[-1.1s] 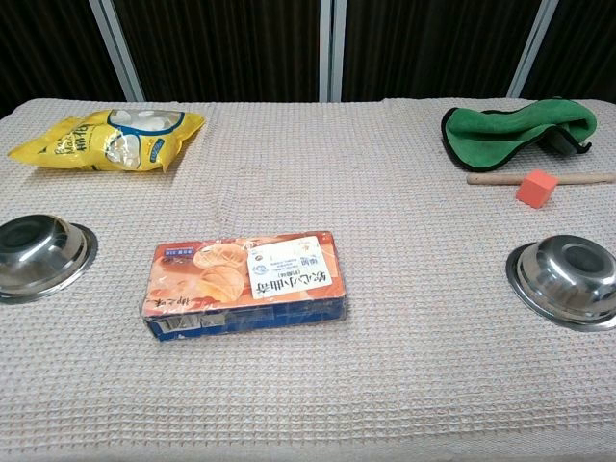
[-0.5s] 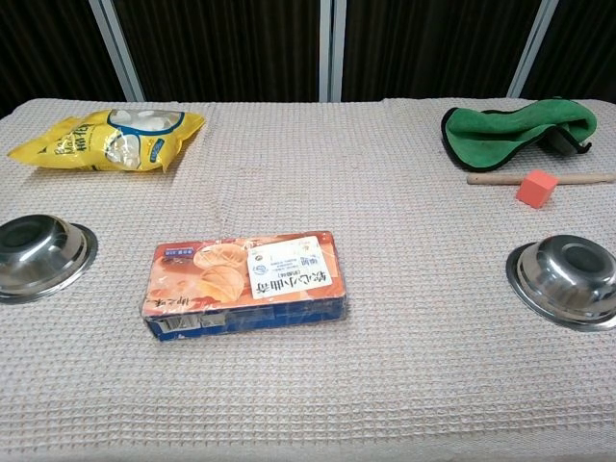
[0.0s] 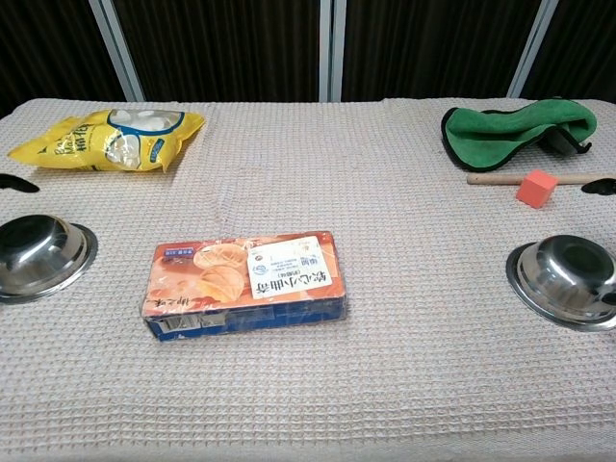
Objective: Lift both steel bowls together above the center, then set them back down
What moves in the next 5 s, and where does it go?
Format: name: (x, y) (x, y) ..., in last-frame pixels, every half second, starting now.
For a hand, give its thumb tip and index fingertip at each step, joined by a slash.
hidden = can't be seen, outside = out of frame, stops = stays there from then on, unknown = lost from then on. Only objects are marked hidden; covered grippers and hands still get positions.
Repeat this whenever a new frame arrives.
steel bowl: (35, 258) (34, 261) (33, 265) (17, 165) (19, 23) (67, 5) (106, 17) (117, 12) (89, 1) (47, 59) (2, 170)
steel bowl: (569, 282) (569, 282) (568, 280) (563, 208) (479, 85) (283, 40) (171, 33) (190, 14) (225, 4) (314, 48) (506, 171)
left robot hand: (0, 292)/(38, 190) (10, 304)/(75, 214) (28, 304)/(80, 233) (26, 290)/(72, 220) outside outside (118, 5)/(110, 0) (129, 6)/(121, 0) (104, 0)/(101, 0) outside (0, 198)/(14, 127)
right robot hand: (602, 299)/(581, 189) (578, 320)/(546, 218) (565, 316)/(534, 224) (555, 242)/(539, 159) (467, 101)/(471, 35) (275, 8)/(293, 0) (179, 0)/(190, 0) (205, 0)/(209, 0) (236, 0)/(242, 0) (319, 62)/(322, 24) (507, 208)/(498, 115)

